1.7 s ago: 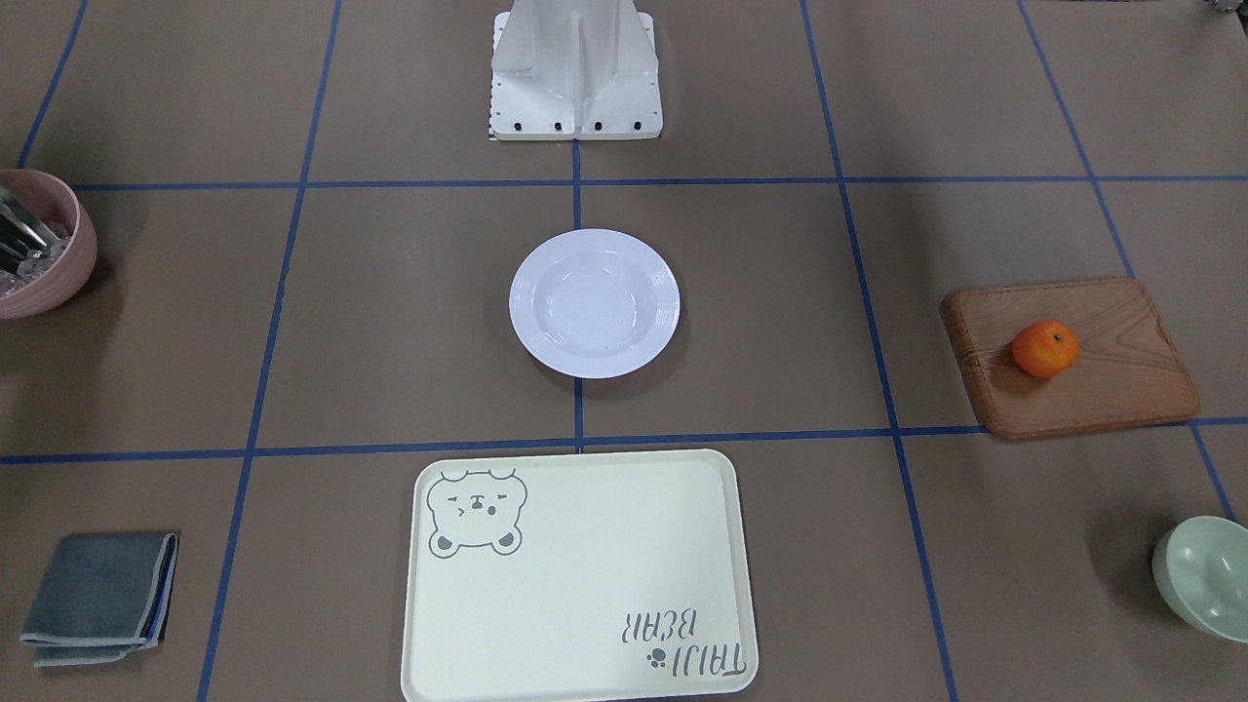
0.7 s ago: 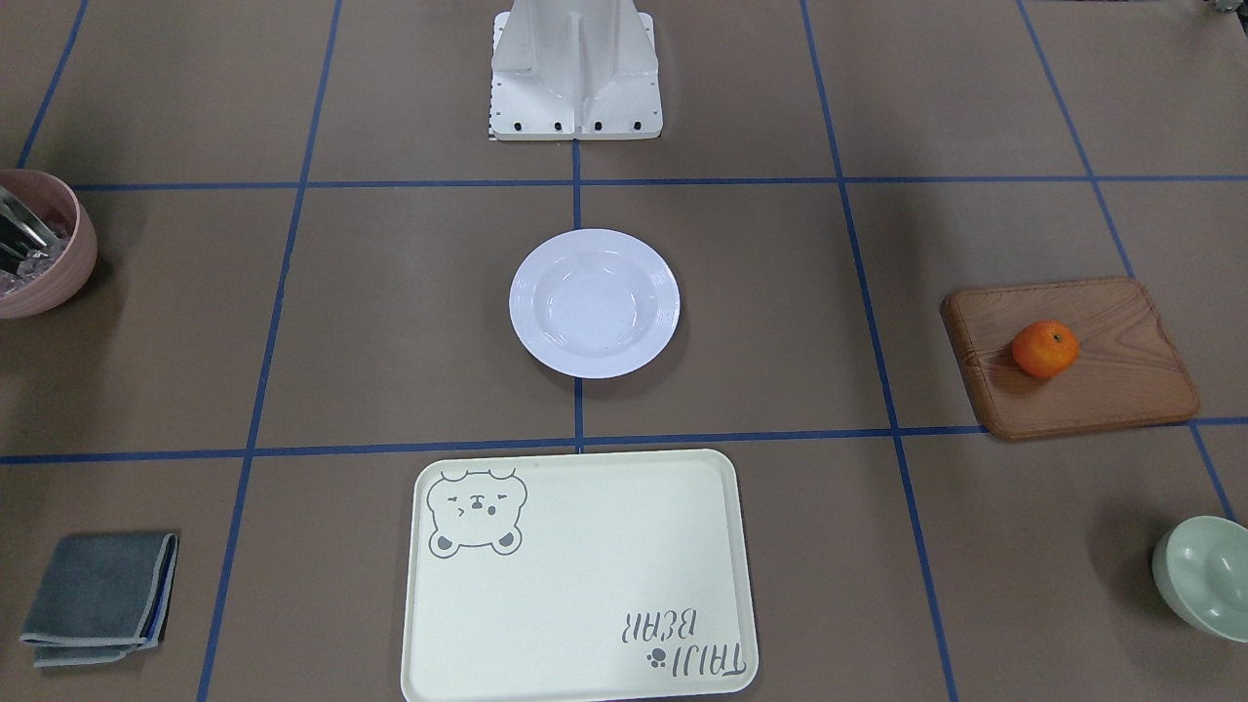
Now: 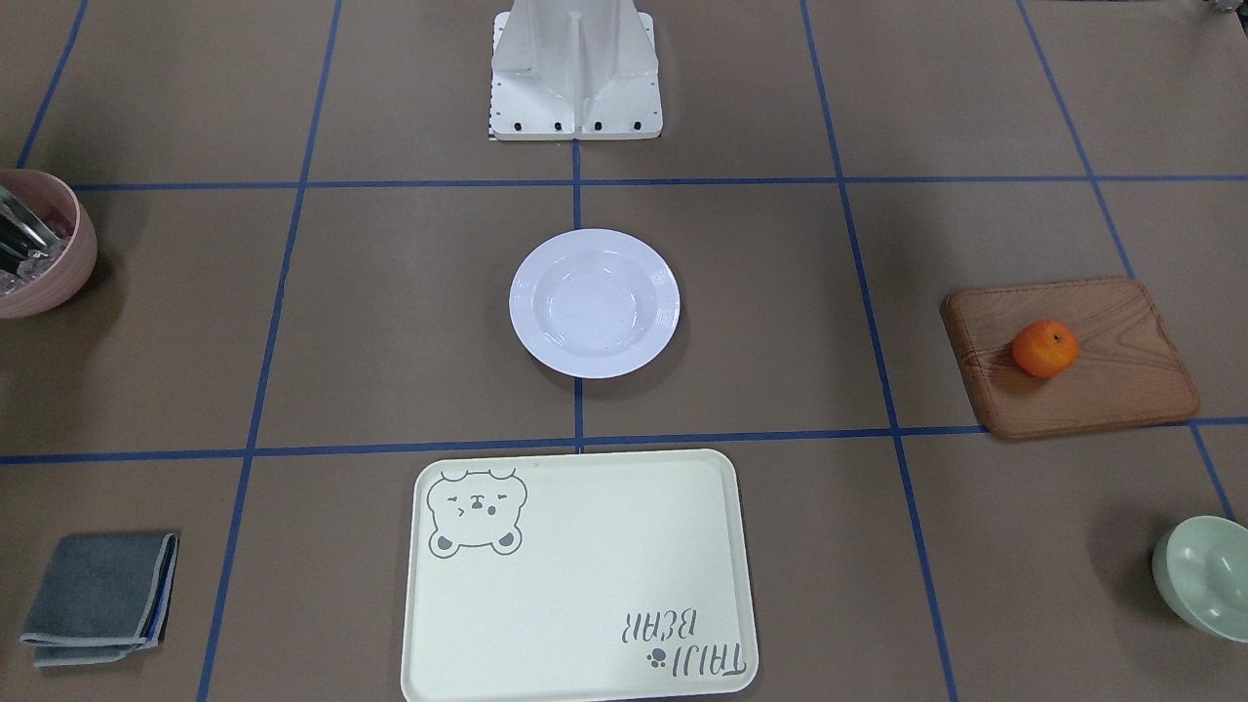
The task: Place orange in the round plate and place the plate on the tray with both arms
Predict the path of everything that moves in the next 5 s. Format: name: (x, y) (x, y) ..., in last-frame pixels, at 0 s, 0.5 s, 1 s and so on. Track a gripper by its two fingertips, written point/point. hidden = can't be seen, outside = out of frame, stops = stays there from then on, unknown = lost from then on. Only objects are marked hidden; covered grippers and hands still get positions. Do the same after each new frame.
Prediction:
orange: (1045, 349) (1045, 349) (1045, 349) (1045, 349) (1045, 349) (1042, 348) (985, 340) (865, 326) (745, 311) (660, 299) (593, 289)
robot's left gripper: outside outside (1238, 377)/(1160, 359) (1126, 358)/(1058, 346) (1080, 354)/(1013, 342) (1061, 356)/(1011, 347) (1049, 350)/(999, 338) (948, 359)/(890, 354) (744, 309)/(687, 310) (628, 285)/(576, 289) (611, 288)/(561, 291)
robot's right gripper: outside outside (19, 357)/outside (120, 355)/(29, 364) (134, 354)/(44, 363) (139, 355)/(48, 363) (143, 355)/(52, 365) (159, 354)/(70, 365) stops

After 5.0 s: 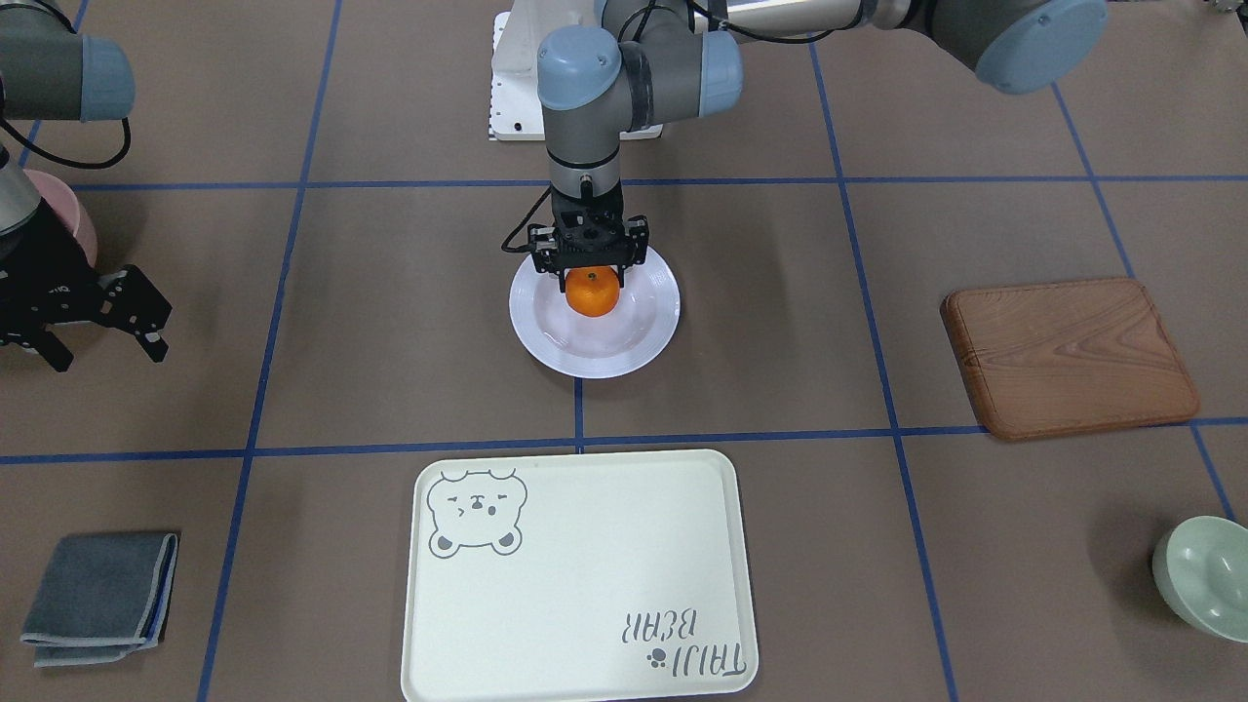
robot's left gripper: (611, 288)/(561, 291) (611, 286)/(554, 288) (663, 302)/(592, 298) (948, 376)/(864, 361) outside/(1221, 369) outside outside stops
robot's right gripper: (161, 356)/(72, 366) (161, 356)/(72, 366) (172, 355)/(84, 365) (254, 342)/(181, 347) (365, 304)/(313, 301) (478, 252)/(437, 250) (538, 229)/(506, 230) (552, 247)/(525, 247) (551, 257)/(539, 257) stops

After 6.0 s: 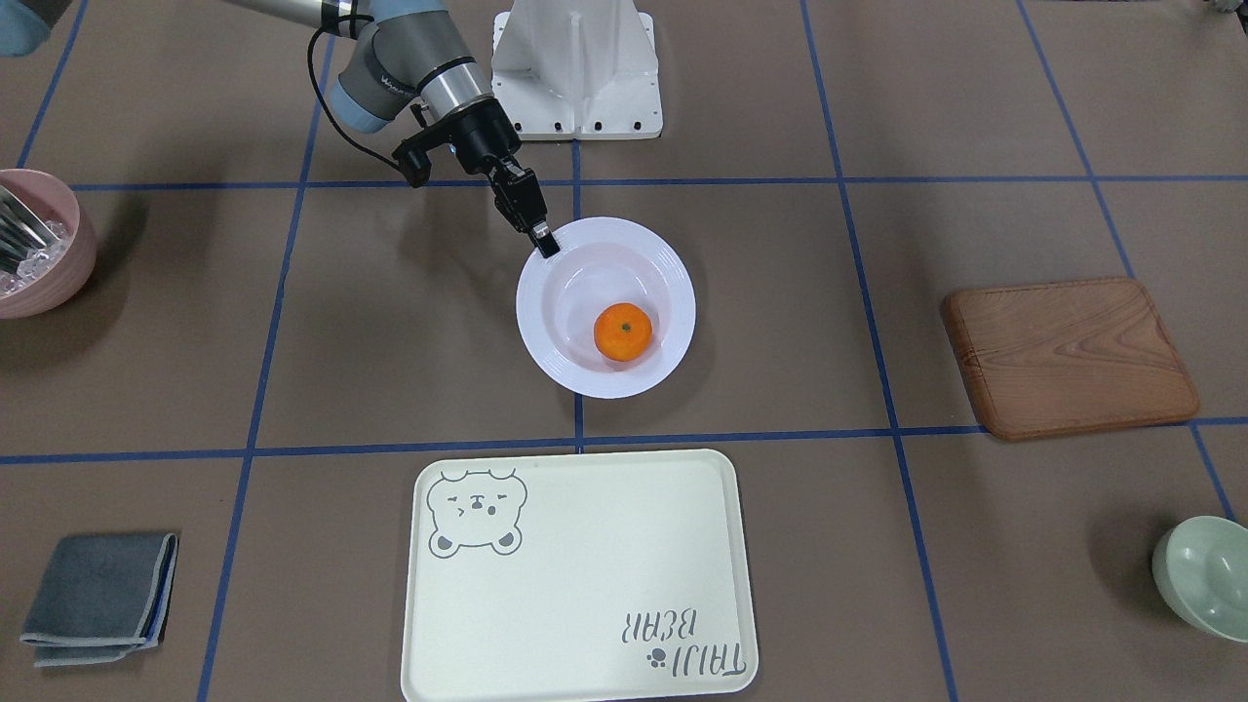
orange: (622, 331) (615, 356) (608, 499) (605, 625) (615, 646) (614, 640) stops
white round plate: (606, 306) (599, 331) (597, 470) (598, 592) (610, 606) stops
robot's right gripper: (553, 256)/(552, 257) (539, 287)/(539, 287) (532, 422)/(531, 422) (559, 529)/(558, 528) (577, 537)/(575, 534) (575, 479)/(555, 466) (495, 508)/(438, 494) (258, 519)/(175, 519) outside outside outside

